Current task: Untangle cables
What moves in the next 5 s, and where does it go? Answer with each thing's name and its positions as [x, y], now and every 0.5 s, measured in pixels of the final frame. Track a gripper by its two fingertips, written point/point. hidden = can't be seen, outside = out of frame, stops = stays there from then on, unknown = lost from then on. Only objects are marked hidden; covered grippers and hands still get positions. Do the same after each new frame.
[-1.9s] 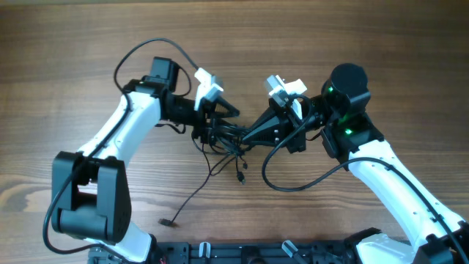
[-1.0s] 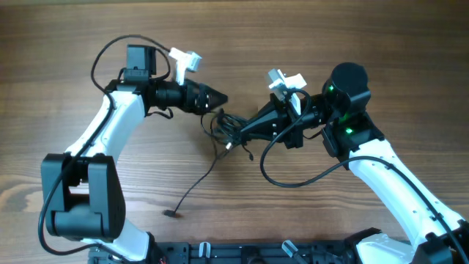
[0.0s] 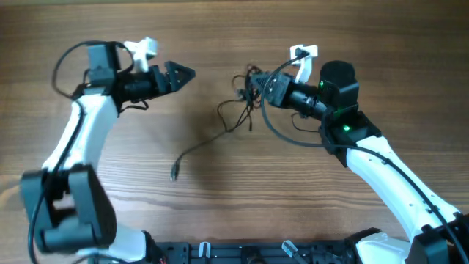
black cable: [245, 99] [238, 110] [231, 121] [224, 132] [218, 128] [230, 124] [223, 116] [246, 110] [293, 134] [314, 146] [314, 146]
black USB cable: [224, 123] [218, 131] [213, 138] [207, 145] [203, 139] [206, 134] [188, 118] [191, 111] [217, 132] [230, 143] [230, 143]
thin black cable: [245, 97] [236, 109] [227, 121] [218, 133] [211, 129] [203, 124] [174, 98] [173, 93] [221, 119] [245, 132] [245, 132]
robot's left gripper: [178, 80]/[196, 75] [183, 81]/[212, 96] [210, 94]/[223, 128] [220, 114]/[220, 114] [203, 106]/[203, 106] [204, 111]/[204, 111] [192, 75]/[192, 75] [191, 67]/[191, 67] [132, 92]/[139, 86] [184, 101]/[203, 94] [216, 113]/[250, 110]
robot's right gripper: [252, 78]/[253, 79] [231, 115]/[231, 115] [240, 134]/[240, 133] [238, 122]/[239, 108] [217, 107]/[220, 113] [263, 74]/[276, 91] [272, 104]/[298, 101] [246, 119]/[246, 119] [377, 105]/[377, 106] [343, 107]/[365, 129] [344, 107]/[366, 130]

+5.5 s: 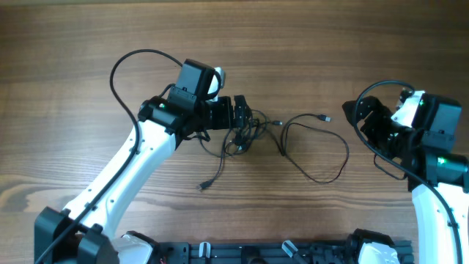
black cable: [314, 145] [311, 146] [309, 148] [318, 148] [334, 147] [340, 145] [346, 139] [338, 109] [404, 110] [459, 128] [465, 129]
black USB cable: [230, 144] [226, 143] [223, 141] [210, 139] [191, 135] [184, 133] stops
thin black cable: [245, 132] [239, 130] [233, 127] [206, 128] [166, 132] [153, 132] stops
robot's left gripper: [217, 117]/[250, 113] [245, 131]/[261, 131] [224, 117]/[224, 117] [185, 127]/[185, 127] [135, 124]/[135, 124] [157, 119]/[160, 117] [156, 116]/[161, 113] [156, 119]/[161, 115] [157, 120]/[161, 117] [163, 120]/[167, 117] [164, 120]/[168, 117]
robot's right gripper: [345, 105]/[365, 129] [344, 107]/[361, 134] [270, 136]/[296, 143] [308, 118]/[308, 118] [378, 130]/[379, 132] [324, 150]/[344, 181] [326, 140]/[315, 171] [311, 142]/[311, 142] [463, 109]/[464, 109] outside outside

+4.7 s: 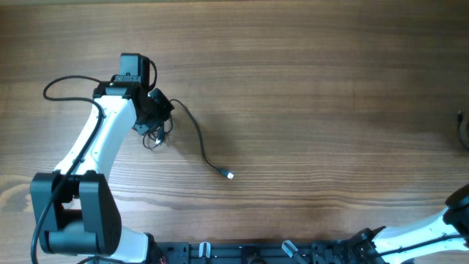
black USB cable: [185, 133] [185, 133] [186, 133] [232, 126] [227, 121] [222, 123] [224, 130] [227, 137] [246, 134] [333, 92] [357, 52]
thin black cable: [155, 133] [156, 133] [158, 131] [248, 112] [244, 110] [236, 105] [239, 105] [243, 106] [230, 105] [152, 98] [174, 96]
robot's left gripper: [163, 120]/[167, 117] [165, 120]/[169, 117] [168, 117]/[169, 116] [238, 103]/[246, 103] [168, 115]/[197, 95] [155, 120]/[182, 97] [194, 103]/[221, 98] [220, 100]/[227, 92] [229, 98]/[229, 98] [100, 92]/[100, 92] [181, 97]/[181, 97]
robot's right gripper: outside outside outside [380, 79]/[394, 89] [239, 91]/[255, 86] [217, 85]/[218, 85] [230, 93]/[230, 93] [231, 95]/[231, 95] [239, 105]/[239, 104] [393, 108]/[393, 108] [419, 17]/[420, 17]

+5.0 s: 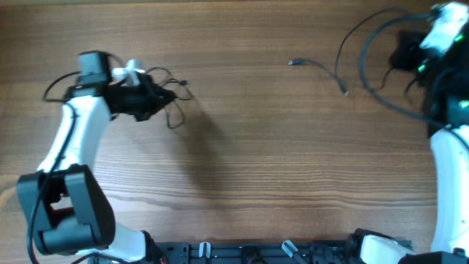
black USB cable: [352, 51] [428, 54] [442, 63] [434, 60] stops
thin black cable: [172, 95] [194, 99] [200, 99] [232, 105] [247, 110] [244, 113] [243, 115] [243, 116] [242, 117] [236, 112] [236, 114]
robot's left gripper: [174, 96]/[174, 96] [210, 100]/[210, 100] [210, 97]/[210, 97] [231, 91]/[231, 91] [255, 103]/[262, 102] [161, 116]/[184, 93] [161, 119]/[184, 96] stops
robot's right gripper: [405, 29]/[405, 29] outside [437, 33]/[468, 39] [411, 23]/[443, 46] [360, 60]/[391, 79] [247, 99]/[270, 121] [247, 80]/[271, 103] [243, 100]/[274, 112] [250, 116]/[268, 122] [233, 97]/[262, 113] [236, 99]/[261, 112]

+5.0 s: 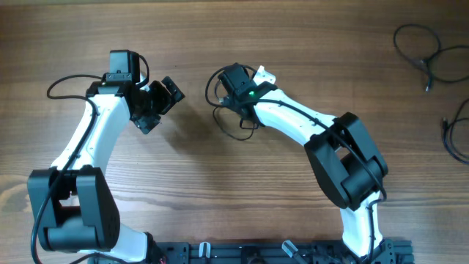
thin black cable: [236, 114] [288, 91] [343, 55] [351, 45] stops
robot's right gripper: [237, 100]/[259, 112] [295, 91]/[296, 91] [361, 33]/[366, 34] [405, 10]/[453, 22] [435, 119]/outside [419, 144]/outside [418, 145]/outside [354, 132]/[398, 131] [343, 133]/[383, 132] [340, 134]/[379, 134] [340, 134]/[379, 133]

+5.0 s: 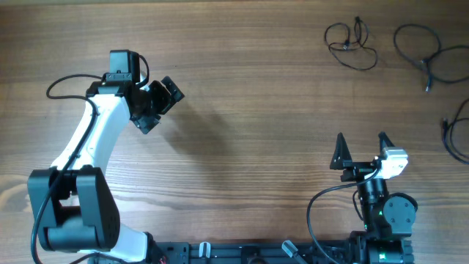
robot's left gripper: [160, 120]/[183, 97] [160, 107]/[183, 84] [160, 102]/[187, 86] [138, 99]/[175, 98] [128, 136]/[169, 138] [113, 172]/[157, 174] [108, 203]/[155, 211] [127, 153]/[167, 158] [133, 143]/[172, 148] [146, 140]/[182, 148] [144, 138]/[182, 147]

